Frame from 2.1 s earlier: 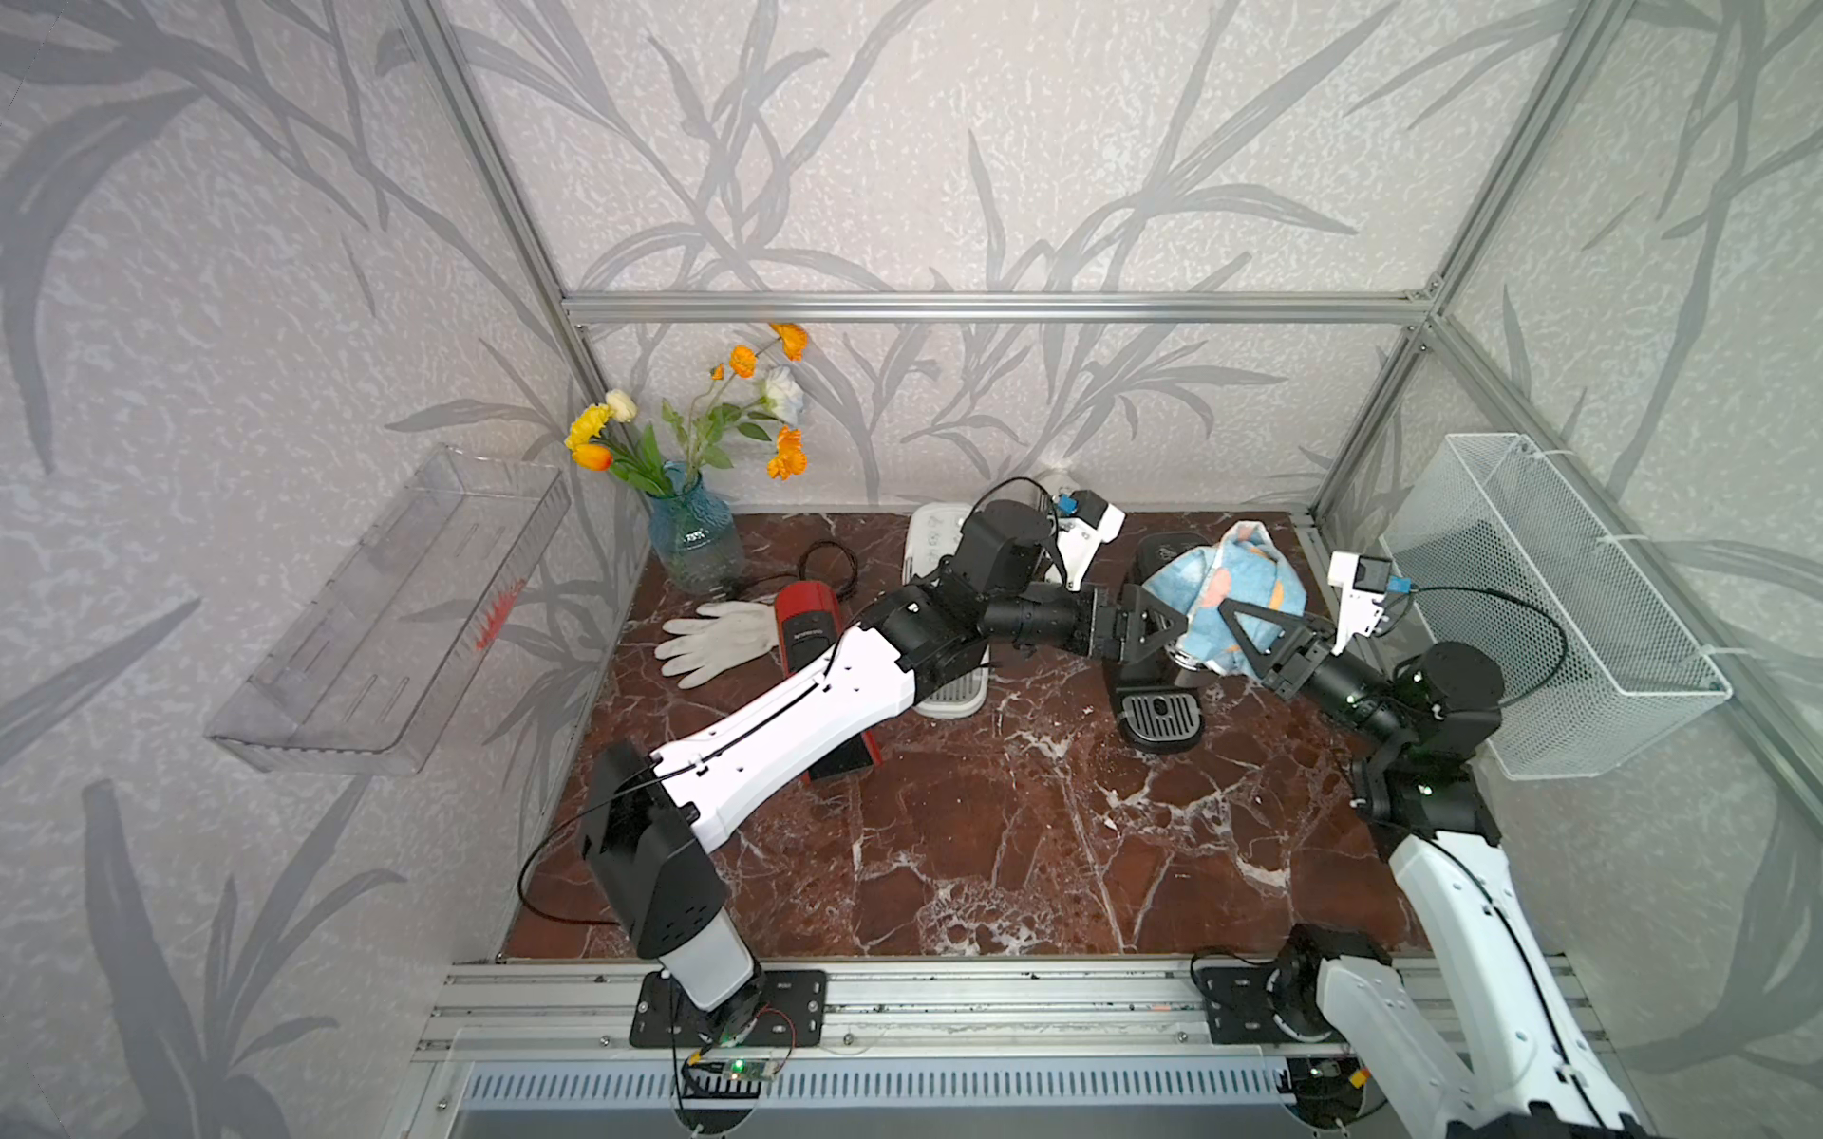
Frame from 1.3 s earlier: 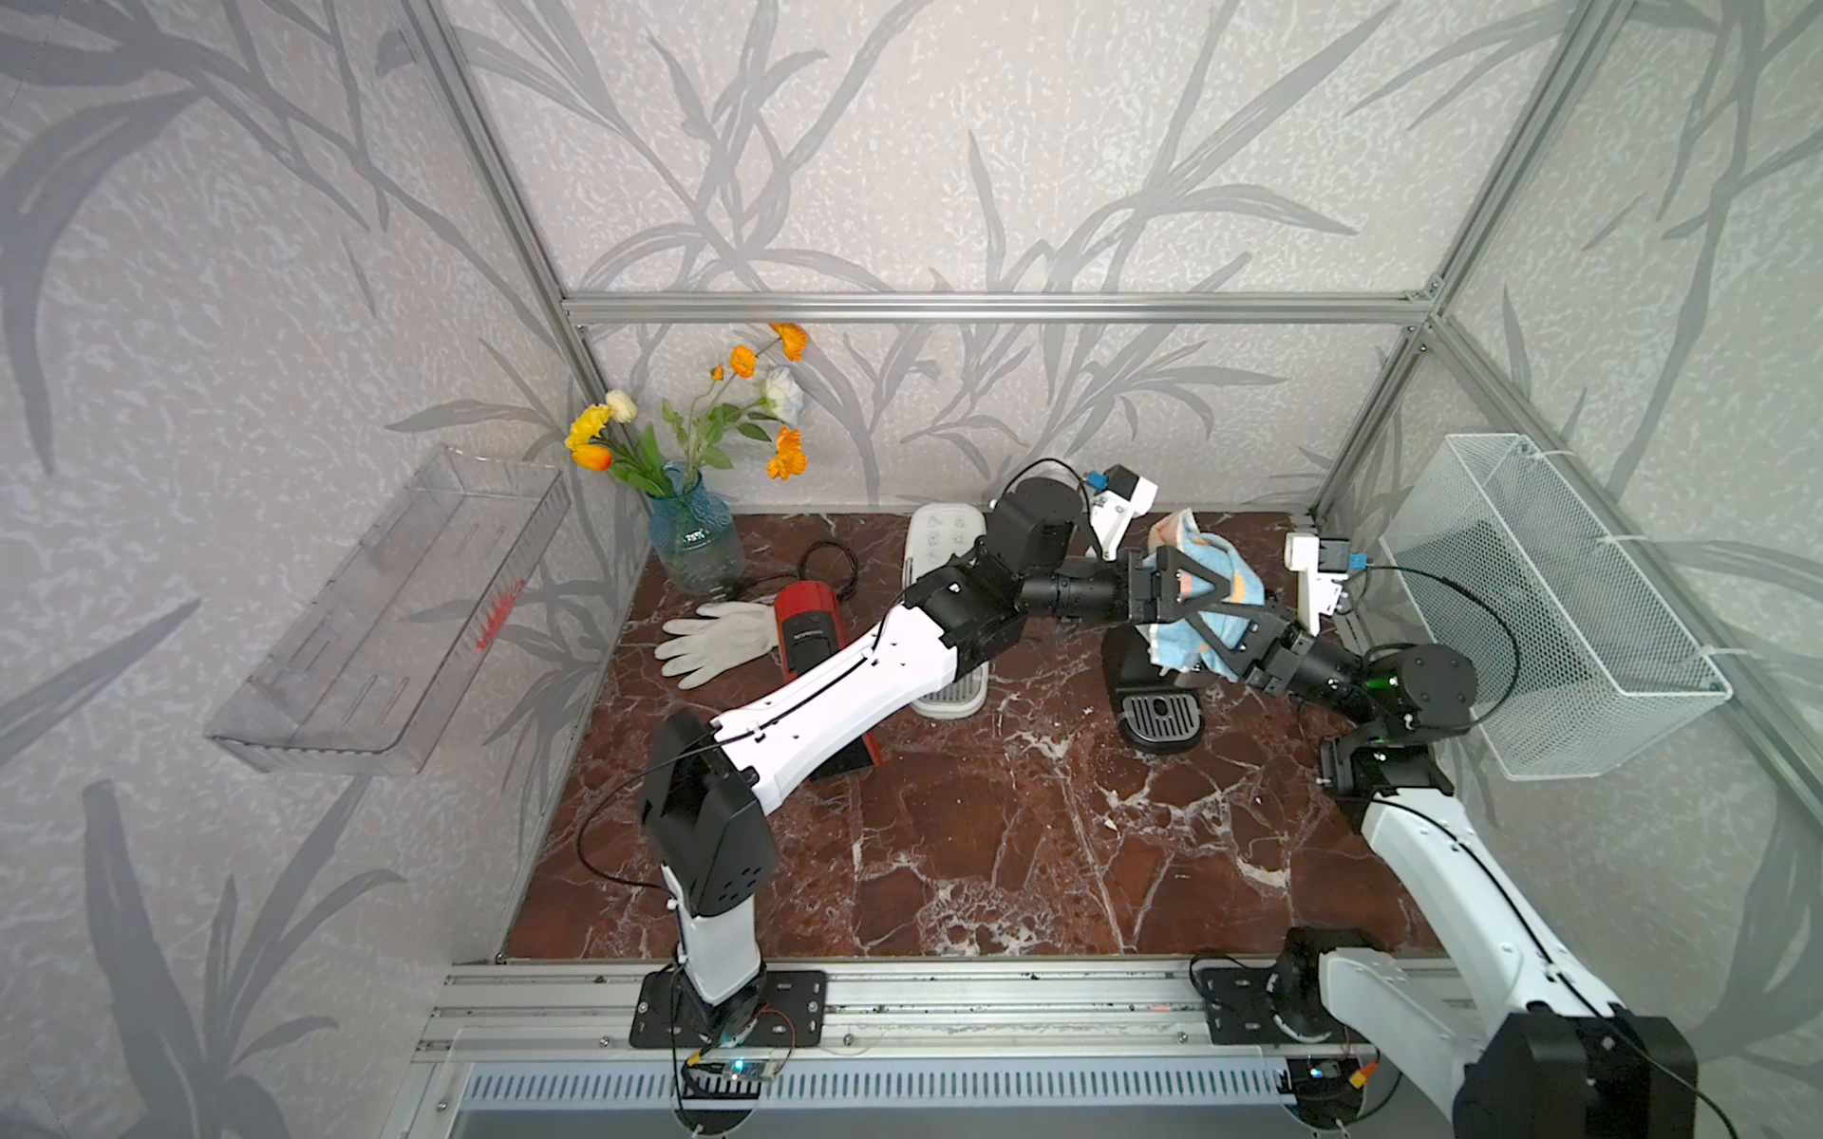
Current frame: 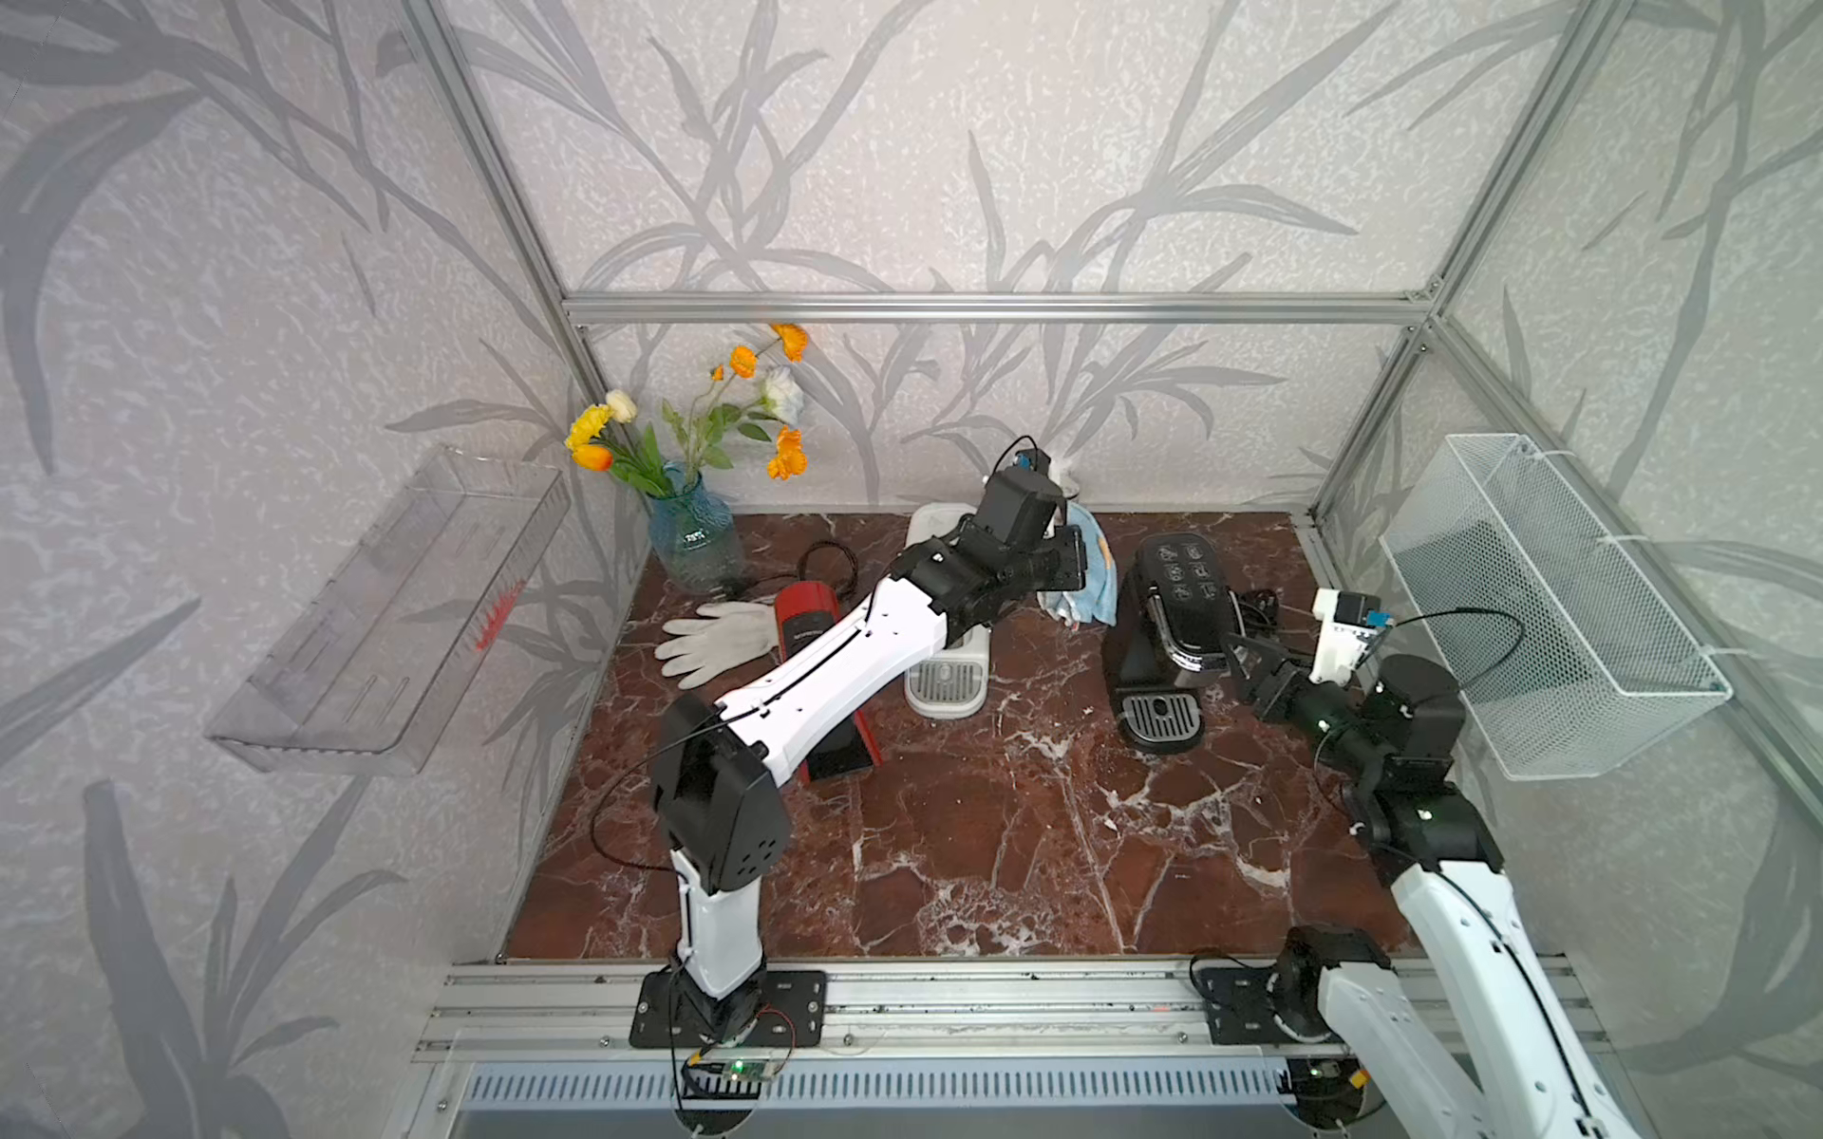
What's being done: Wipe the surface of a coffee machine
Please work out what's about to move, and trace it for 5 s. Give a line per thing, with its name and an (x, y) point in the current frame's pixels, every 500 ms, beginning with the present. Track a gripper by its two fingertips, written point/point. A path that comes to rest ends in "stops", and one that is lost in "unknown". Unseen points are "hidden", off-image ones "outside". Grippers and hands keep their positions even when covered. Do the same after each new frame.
light blue cloth: (1077, 567) (1105, 567) (1114, 621) (1099, 672) (1097, 681) (1111, 567) (1094, 632) (1088, 669) (1093, 692) (1111, 634) (1110, 642)
robot's left gripper: (1077, 547)/(1085, 547) (1103, 536)/(1111, 535) (1114, 573)/(1121, 573) (1103, 638)/(1110, 637) (1100, 648)/(1107, 647) (1120, 539)/(1128, 539) (1109, 596)/(1115, 596) (1102, 640)/(1109, 640) (1109, 667)/(1116, 668) (1131, 592)/(1138, 592) (1118, 608)/(1125, 607)

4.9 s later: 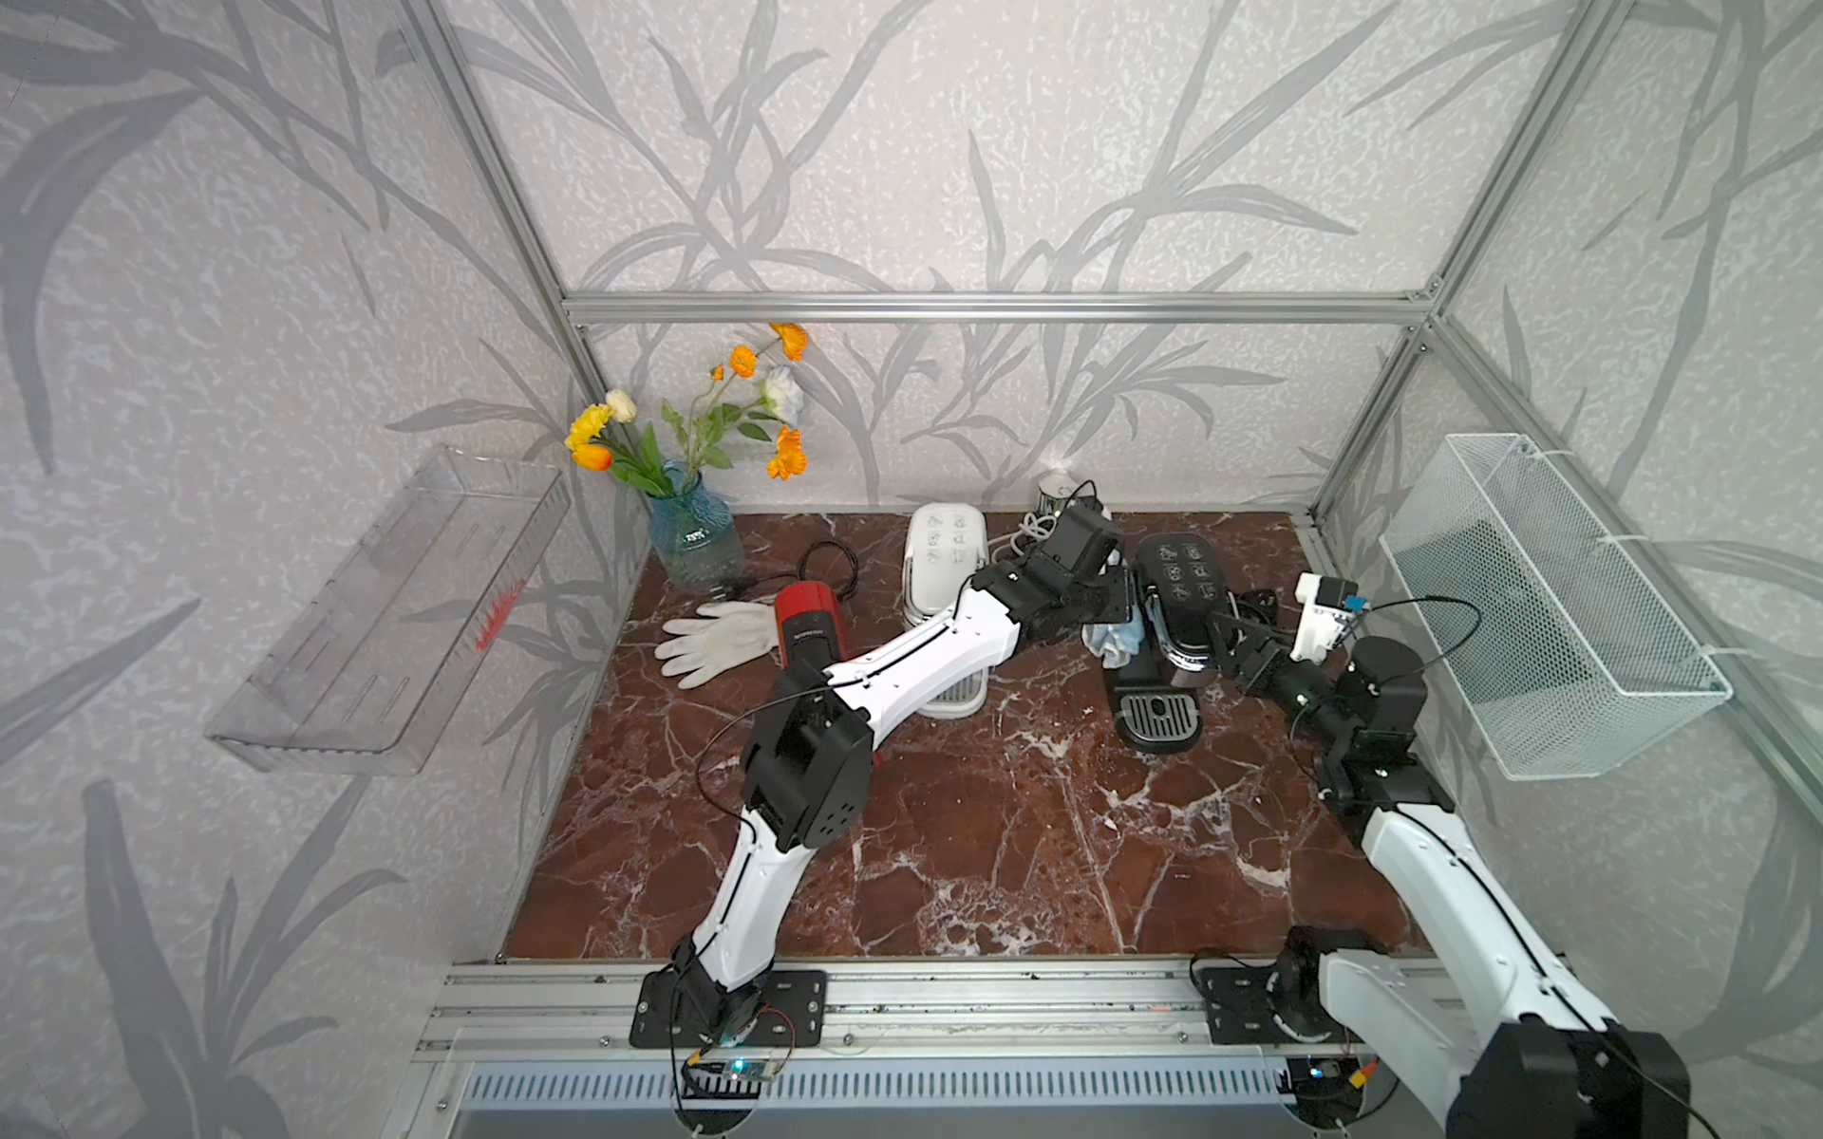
light blue cloth: (1114, 629) (1095, 691) (1107, 637) (1097, 548) (1108, 552) (1118, 573) (1126, 592) (1133, 613) (1143, 626) stops
robot's left gripper: (1126, 595)/(1133, 595) (1105, 681)/(1112, 680) (1122, 623)/(1129, 623) (1125, 519)/(1132, 520) (1125, 540)/(1130, 542) (1134, 554)/(1138, 556) (1141, 578)/(1146, 581) (1158, 605)/(1162, 609) (1163, 613)/(1167, 616) (1193, 611)/(1199, 615) (1180, 614)/(1186, 618)
robot's right gripper: (1206, 618)/(1228, 623) (1205, 618)/(1227, 622) (1206, 619)/(1228, 623) (1203, 625)/(1224, 628) (1200, 625)/(1220, 629) (1198, 625)/(1219, 629) (1210, 616)/(1237, 623) (1216, 598)/(1246, 611) (1213, 593)/(1241, 605) stops

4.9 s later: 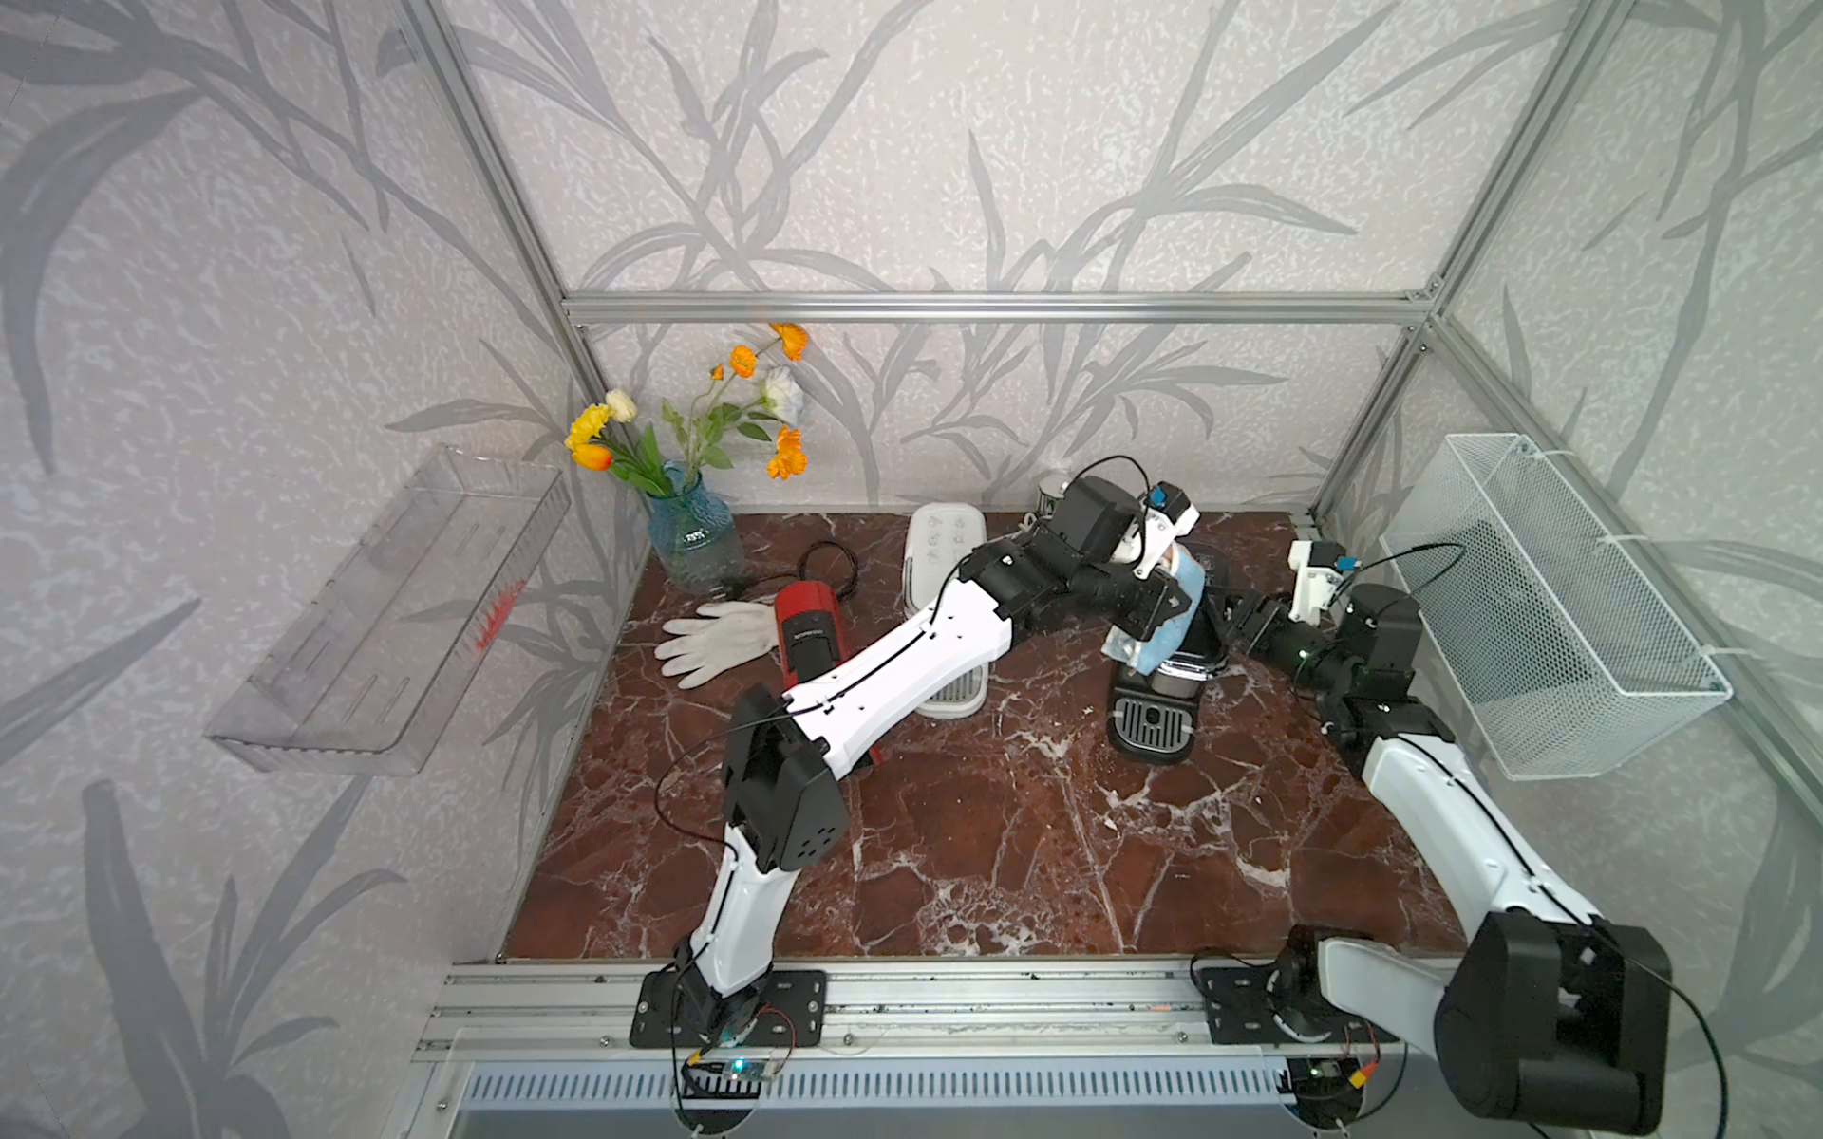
light blue cloth: (1157, 612) (1154, 655) (1125, 740) (1127, 733) (1154, 729) (1179, 740) (1117, 735) (1172, 742) (1193, 748) (1156, 746) (1117, 709)
robot's left gripper: (1185, 597)/(1192, 601) (1166, 649)/(1173, 652) (1143, 710)/(1149, 713) (1122, 729)/(1129, 730) (1151, 693)/(1157, 691) (1181, 722)/(1186, 719) (1101, 716)/(1107, 713) (1150, 716)/(1156, 712) (1194, 740)/(1199, 736) (1134, 727)/(1139, 723) (1109, 696)/(1116, 694)

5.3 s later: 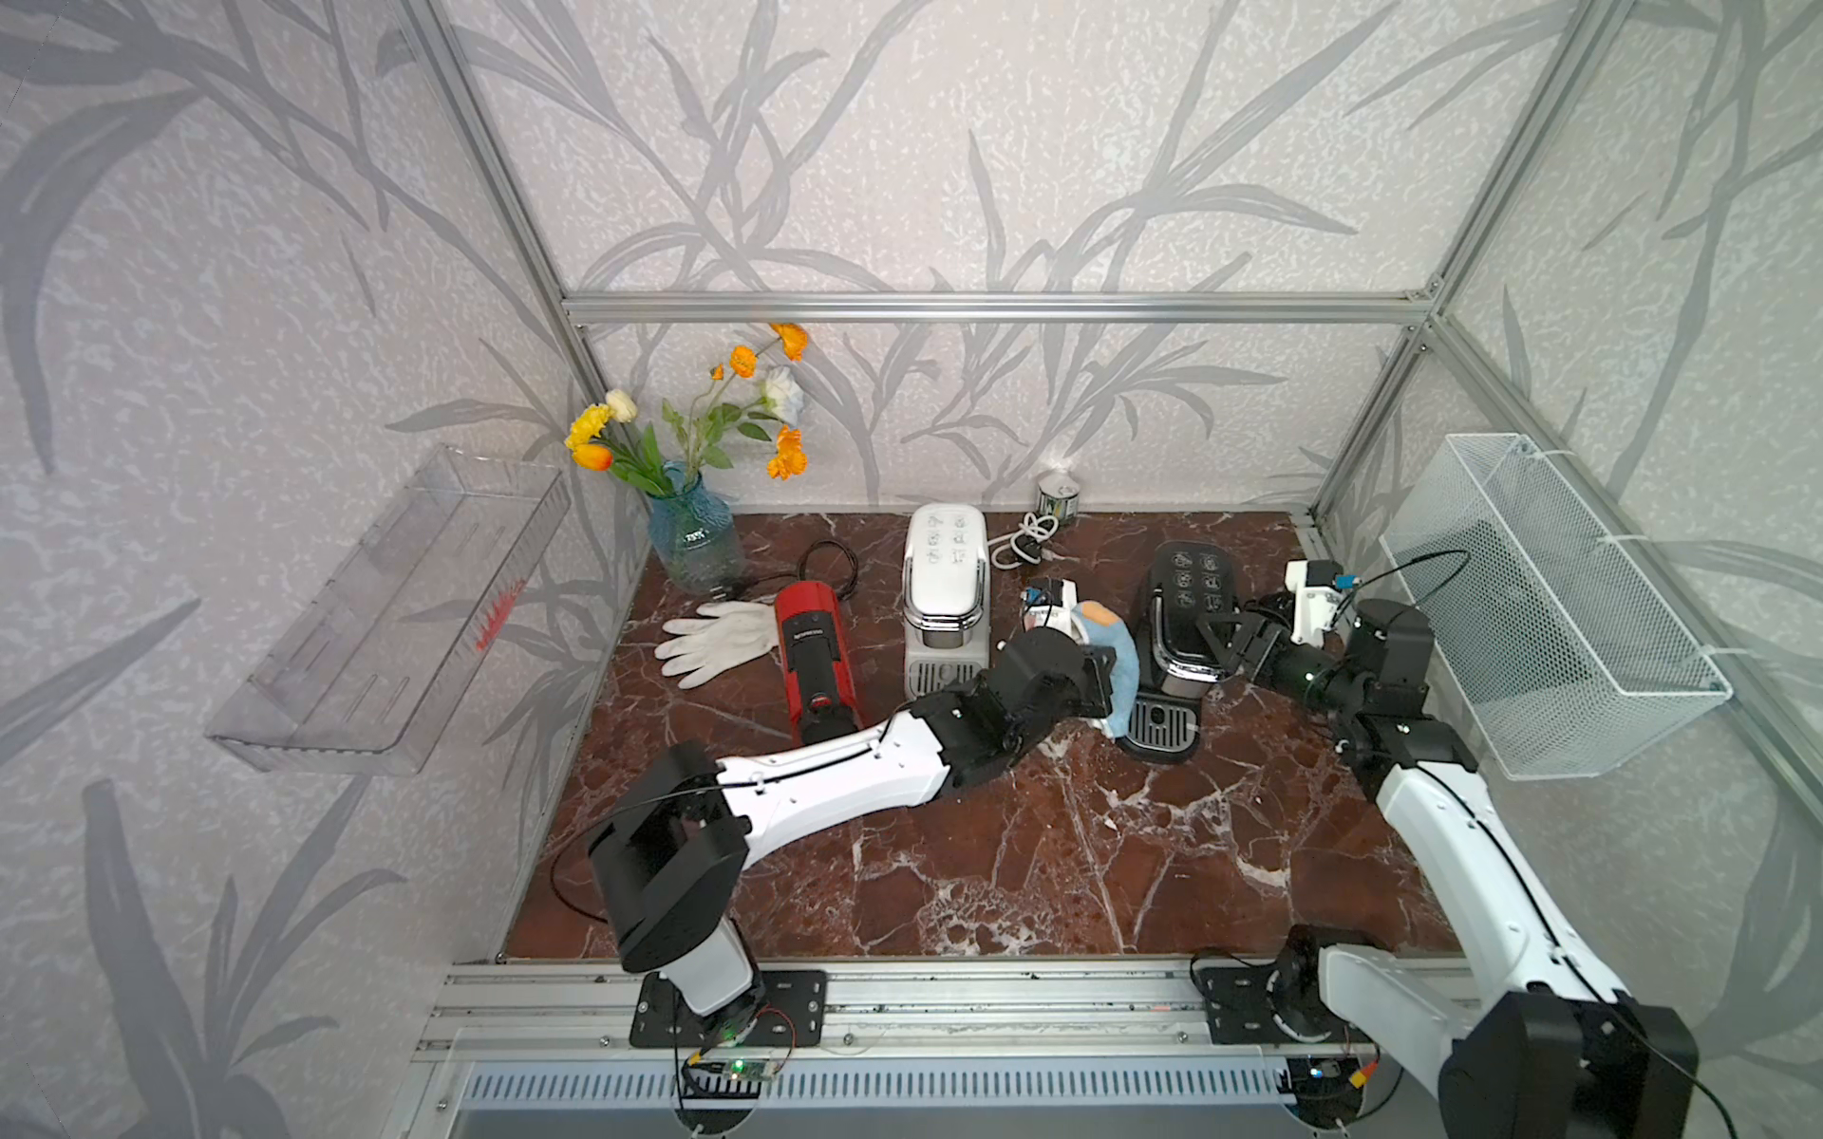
light blue cloth: (1105, 666) (1066, 620) (1047, 588) (1053, 577) (1045, 577) (1025, 577) (970, 571) (914, 559) (930, 505) (961, 511) (980, 518)
robot's left gripper: (1106, 653)/(1113, 653) (1066, 604)/(1072, 605) (1050, 574)/(1055, 574) (1062, 556)/(1065, 555) (1056, 546)/(1059, 545) (970, 554)/(985, 548) (866, 594)/(887, 585) (829, 609)/(856, 606) stops
robot's right gripper: (1198, 619)/(1224, 630) (1194, 606)/(1225, 616) (1130, 602)/(1153, 588) (1061, 606)/(1076, 588) (1025, 596)/(1031, 585) (1025, 593)/(1027, 592) (956, 593)/(960, 591) (923, 572)/(928, 570) (941, 516)/(946, 514) (973, 532)/(978, 532) (975, 531)/(978, 532)

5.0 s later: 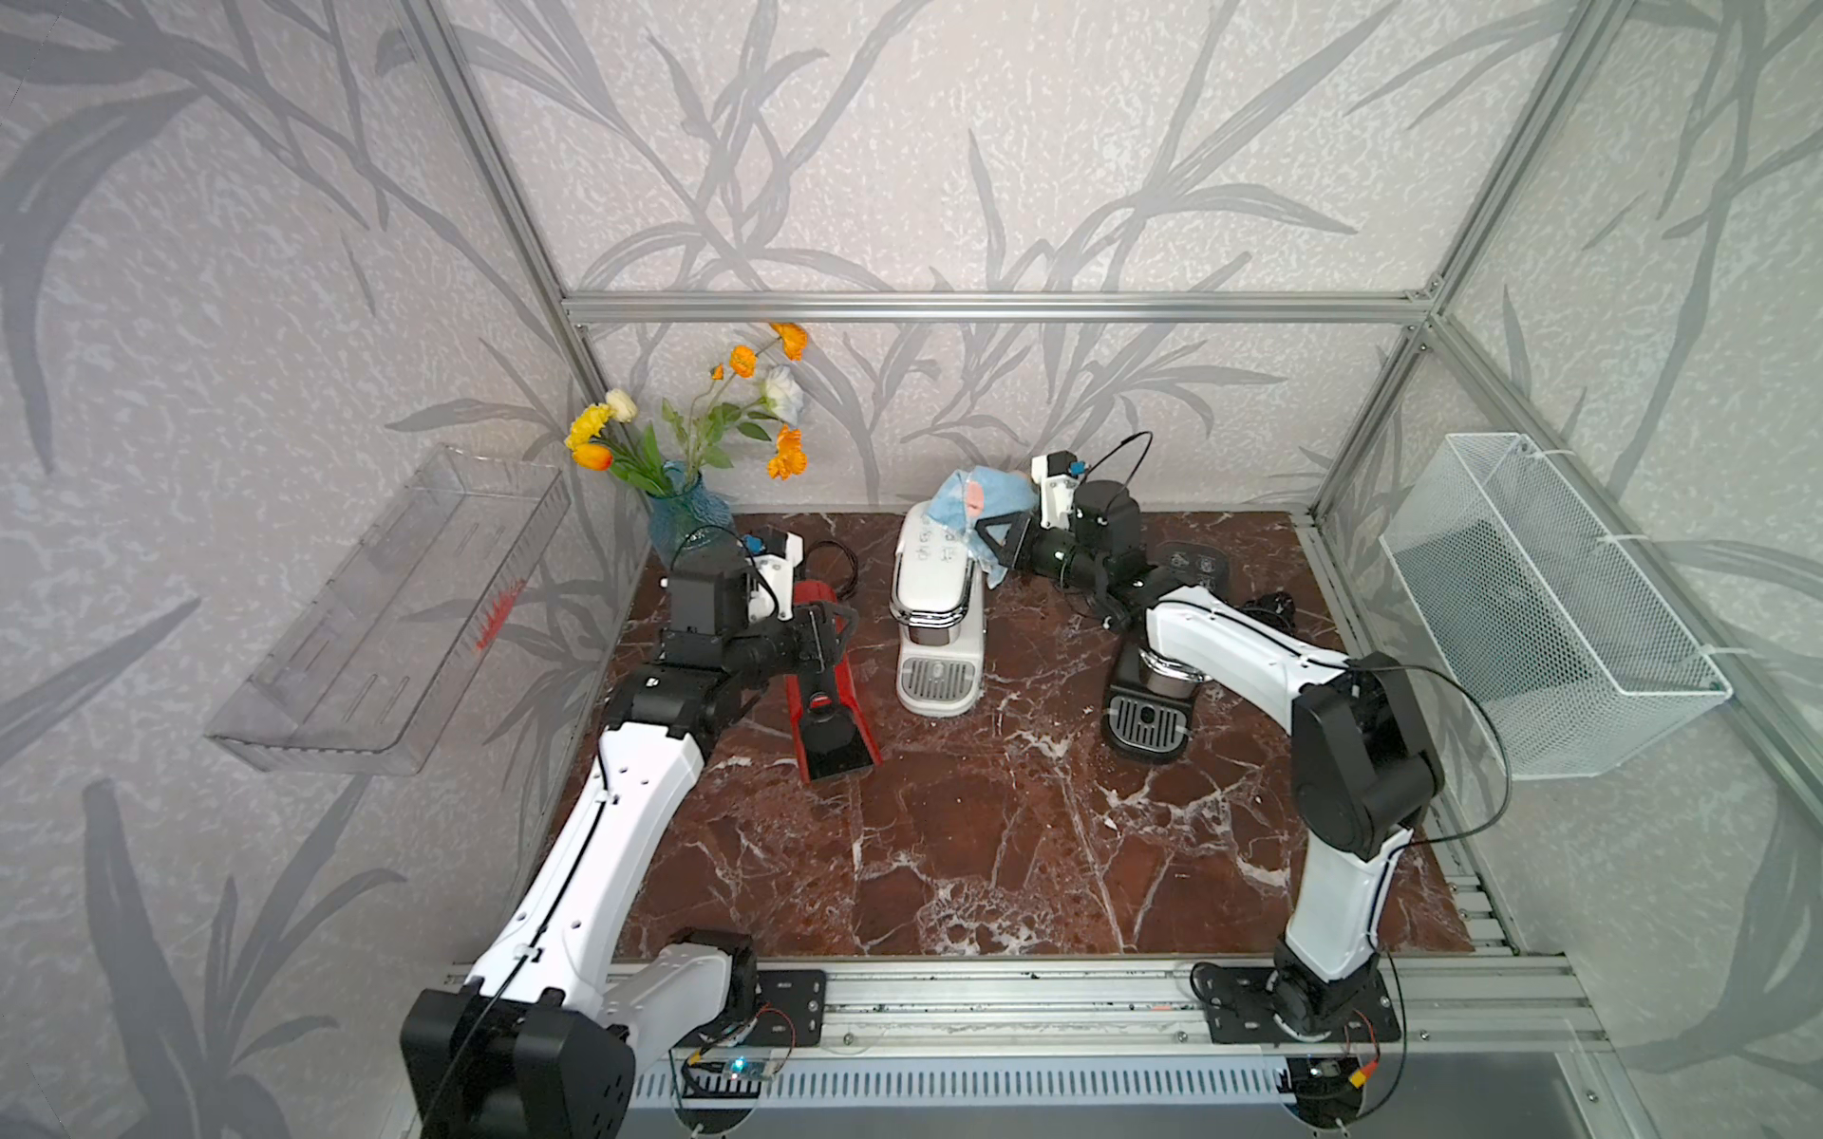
light blue cloth: (980, 518) (1006, 547) (1001, 564) (997, 582) (993, 594) (991, 597) (989, 600) (989, 626) (980, 590) (968, 544) (986, 584)
robot's right gripper: (975, 531)/(978, 532) (985, 554)/(989, 556) (984, 559)/(987, 562) (984, 577)/(988, 579) (967, 615)/(971, 617) (969, 641)/(973, 643) (964, 599)/(969, 601) (967, 646)/(971, 648) (968, 585)/(973, 586) (952, 553)/(957, 554) (961, 582)/(964, 584)

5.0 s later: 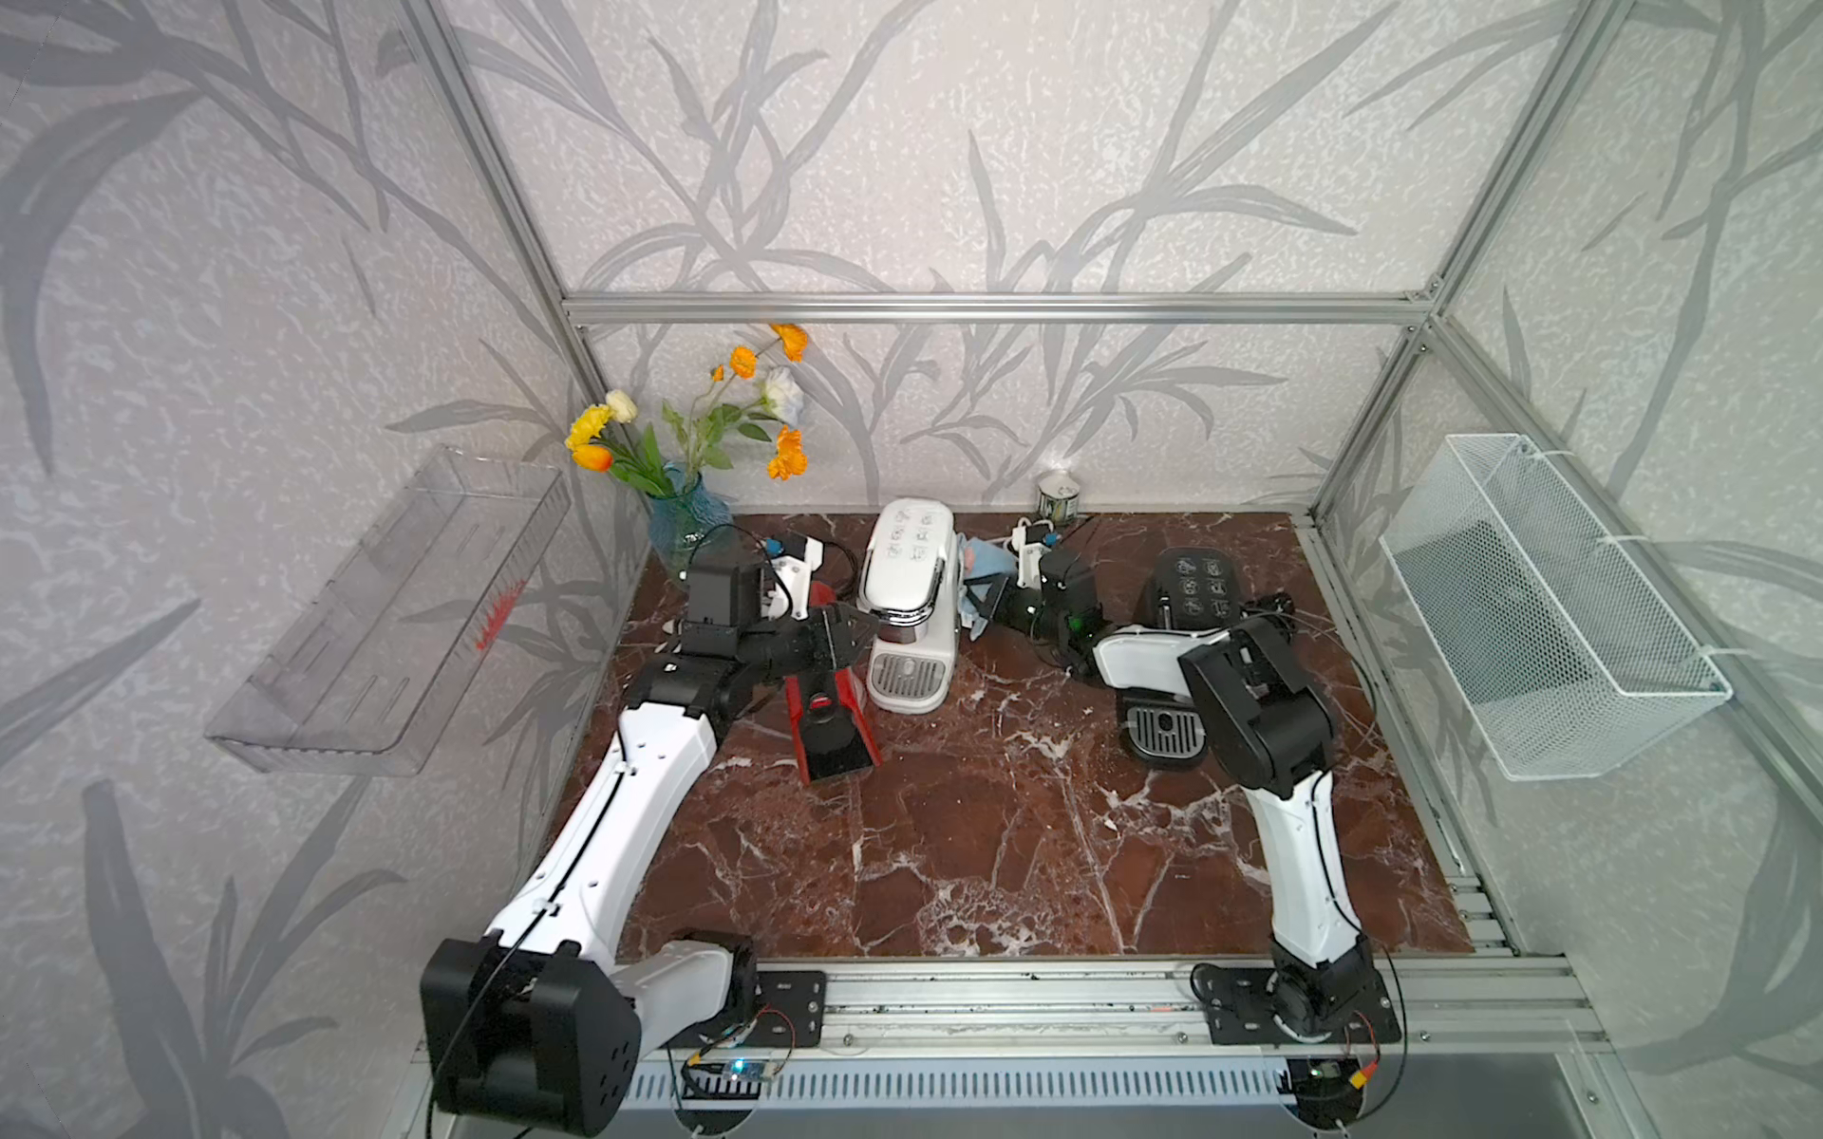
light blue cloth: (986, 584) (983, 612) (972, 638) (966, 651) (971, 651) (957, 648) (930, 658) (926, 663) (962, 649) (994, 628) (1014, 615)
robot's left gripper: (856, 623)/(879, 620) (856, 623)/(879, 620) (851, 623)/(880, 618) (852, 581)/(891, 570) (892, 558)/(932, 549) (906, 563)/(945, 554) (897, 569)/(936, 559) (896, 577)/(934, 565) (899, 587)/(935, 575) (913, 601)/(945, 590) (916, 604)/(943, 595)
robot's right gripper: (961, 582)/(964, 584) (958, 620)/(962, 622) (950, 647)/(954, 647) (945, 657)/(949, 657) (962, 659)/(966, 659) (957, 617)/(960, 618) (917, 677)/(920, 677) (917, 653)/(920, 653) (954, 641)/(956, 641) (1004, 571)/(1006, 571) (983, 637)/(986, 638)

